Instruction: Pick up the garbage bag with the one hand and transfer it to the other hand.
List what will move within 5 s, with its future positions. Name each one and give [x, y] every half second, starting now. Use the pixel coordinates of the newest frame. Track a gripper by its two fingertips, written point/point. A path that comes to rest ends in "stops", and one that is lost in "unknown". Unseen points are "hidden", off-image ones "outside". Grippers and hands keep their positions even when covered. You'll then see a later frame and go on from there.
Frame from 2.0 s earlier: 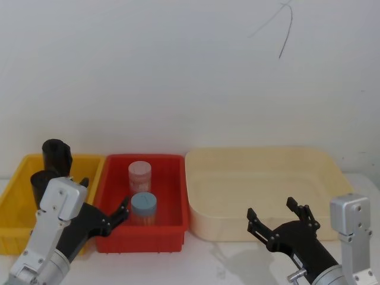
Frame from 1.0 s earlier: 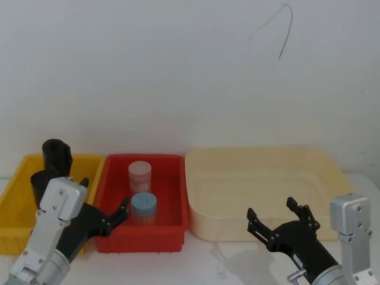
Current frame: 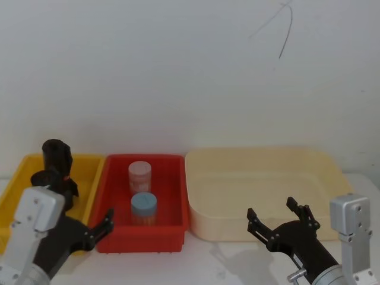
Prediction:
black garbage bag roll: [49, 202] [49, 202] [49, 202] [48, 202] [47, 202] [45, 198] [45, 173] [60, 128] [102, 116] [153, 128] [183, 140]
robot's left gripper: [75, 191]/[115, 210] [42, 203]/[84, 215] [18, 201]/[61, 210] [21, 190]/[62, 199] [29, 180]/[65, 190] [38, 179]/[60, 185] [36, 150]/[58, 157] [46, 96]/[69, 104] [96, 82]/[116, 90] [152, 95]/[170, 105] [183, 107]/[199, 118]
robot's right gripper: [249, 210]/[287, 198] [249, 210]/[287, 198] [249, 210]/[287, 198] [249, 210]/[287, 198] [249, 210]/[287, 198] [249, 210]/[287, 198] [249, 210]/[287, 198] [249, 210]/[287, 198] [234, 205]/[270, 191] [208, 192]/[241, 174] [194, 186]/[227, 165]

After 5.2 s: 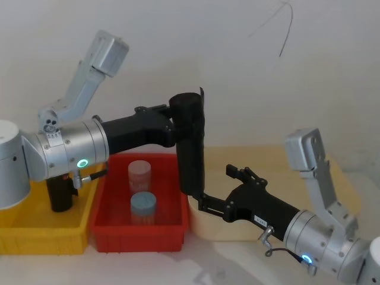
black garbage bag roll: [189, 144] [194, 146] [196, 147] [199, 147] [200, 146] [204, 142] [204, 160] [228, 190] [267, 203] stops
robot's left gripper: [189, 109]/[205, 120] [194, 111]/[210, 123] [196, 112]/[211, 123] [196, 112]/[212, 124] [196, 112]/[212, 124] [193, 110]/[216, 126] [189, 108]/[218, 129] [165, 103]/[196, 122] [119, 101]/[153, 115] [96, 101]/[132, 113] [87, 101]/[124, 112]
robot's right gripper: [194, 188]/[226, 167] [193, 185]/[225, 164] [189, 180]/[221, 165] [186, 177]/[217, 166] [190, 174]/[209, 168] [192, 173]/[210, 167] [201, 166]/[219, 163] [217, 165]/[235, 165] [239, 166]/[257, 167] [243, 166]/[267, 167] [237, 167]/[269, 168]

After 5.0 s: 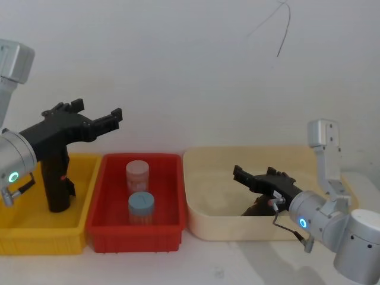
toothpick jar with blue lid: [144, 211] [144, 211] [144, 211] [144, 211] [144, 211] [144, 211] [144, 211] [145, 208] [148, 201] [156, 188] [187, 145]
robot's left gripper: [87, 101]/[124, 112] [85, 101]/[122, 112] [84, 101]/[121, 112] [78, 118]/[115, 130] [74, 129]/[110, 142] [73, 132]/[108, 145] stops
robot's right gripper: [237, 167]/[269, 168] [201, 173]/[234, 169] [160, 182]/[195, 173] [140, 182]/[176, 172] [132, 188]/[168, 177] [126, 196]/[161, 184] [125, 198]/[160, 186] [128, 204]/[162, 192] [134, 204]/[157, 195] [139, 178]/[162, 173] [176, 132]/[200, 133]

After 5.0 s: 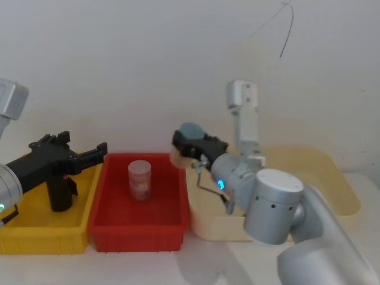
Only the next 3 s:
toothpick jar with blue lid: [187, 145] [235, 189] [232, 181] stops
robot's left gripper: [72, 133]/[107, 147] [72, 133]/[108, 147] [72, 133]/[108, 147] [72, 133]/[108, 147] [73, 135]/[108, 148] [90, 148]/[122, 163] [98, 156]/[129, 172]
robot's right gripper: [176, 132]/[200, 133] [243, 117]/[271, 124] [267, 136]/[300, 142] [254, 165]/[288, 164] [226, 190]/[260, 180] [205, 200]/[240, 185] [197, 203]/[233, 186]

